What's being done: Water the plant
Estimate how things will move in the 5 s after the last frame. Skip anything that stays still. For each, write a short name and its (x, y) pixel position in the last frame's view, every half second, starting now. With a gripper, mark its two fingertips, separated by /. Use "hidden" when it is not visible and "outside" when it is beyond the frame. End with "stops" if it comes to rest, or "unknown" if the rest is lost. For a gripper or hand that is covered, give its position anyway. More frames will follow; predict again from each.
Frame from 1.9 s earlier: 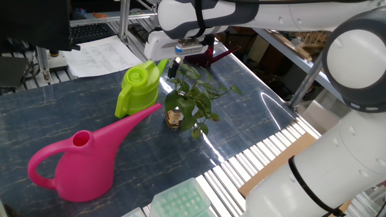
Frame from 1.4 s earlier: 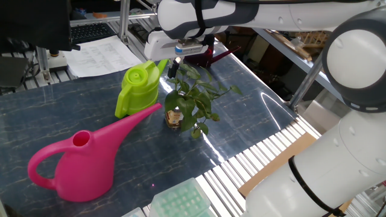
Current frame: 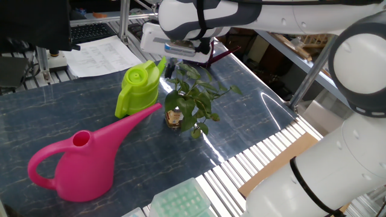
gripper: (168, 78)/(168, 78) (158, 78)/(158, 78) (148, 72)/(148, 72) (146, 70)/(146, 70) (146, 70)/(146, 70) (145, 70)/(145, 70) (141, 69)/(141, 69) (133, 69)/(133, 69) (128, 72)/(128, 72) (123, 77)/(123, 77) (122, 79)/(122, 79)

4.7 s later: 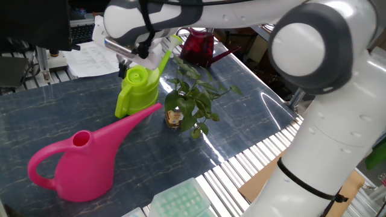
gripper: (122, 77)/(122, 77) (122, 80)/(122, 80) (123, 81)/(123, 81) (124, 82)/(124, 82) (125, 83)/(125, 83) (125, 83)/(125, 83) (125, 83)/(125, 83) (125, 83)/(125, 83) (136, 89)/(115, 78) (136, 92)/(116, 81) (136, 94)/(116, 83)

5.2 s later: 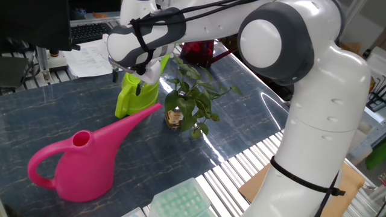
green watering can: (142, 86) (142, 86) (142, 86) (142, 86) (141, 86) (142, 86) (141, 85) (140, 85) (138, 82) (137, 81) (135, 81)
gripper: (136, 94)/(116, 83) (136, 96)/(116, 84) (136, 97)/(116, 86) (136, 97)/(117, 86) (136, 97)/(117, 86) (136, 97)/(117, 86) (136, 97)/(117, 86) (128, 90)/(124, 87) (125, 86)/(121, 83) (124, 82)/(120, 79) (122, 79)/(118, 76)

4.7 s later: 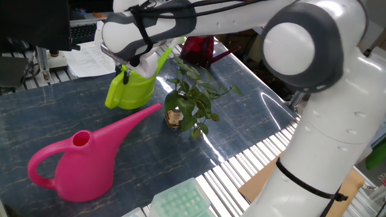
green watering can: (136, 81) (134, 81) (132, 81) (131, 81) (131, 81) (130, 81) (128, 81) (124, 82) (123, 82) stops
gripper: (124, 82)/(119, 79) (120, 79)/(116, 76) (117, 79)/(113, 76) (117, 80)/(112, 76) (116, 79)/(112, 76) (116, 79)/(112, 76) (112, 80)/(108, 76) (107, 80)/(103, 76) (105, 81)/(101, 77) stops

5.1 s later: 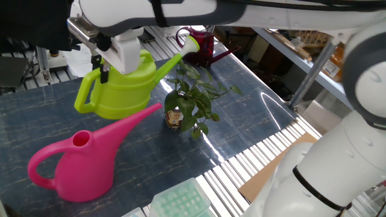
green watering can: (123, 85) (124, 87) (125, 91) (123, 95) (124, 95) (124, 95) (124, 95) (124, 95) (122, 95) (121, 94) (121, 91)

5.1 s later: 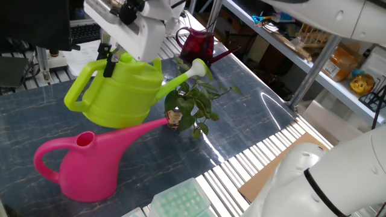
green watering can: (121, 90) (119, 84) (113, 80) (112, 77) (119, 71) (120, 71) (119, 74) (118, 75) (123, 71) (118, 69) (122, 72)
gripper: (106, 75)/(101, 70) (106, 67)/(101, 62) (103, 60)/(98, 55) (103, 57)/(98, 52) (109, 52)/(103, 48) (113, 45)/(107, 41) (108, 41)/(102, 36) (113, 52)/(107, 47) (119, 55)/(113, 50) (117, 48)/(111, 44) (114, 51)/(108, 46)

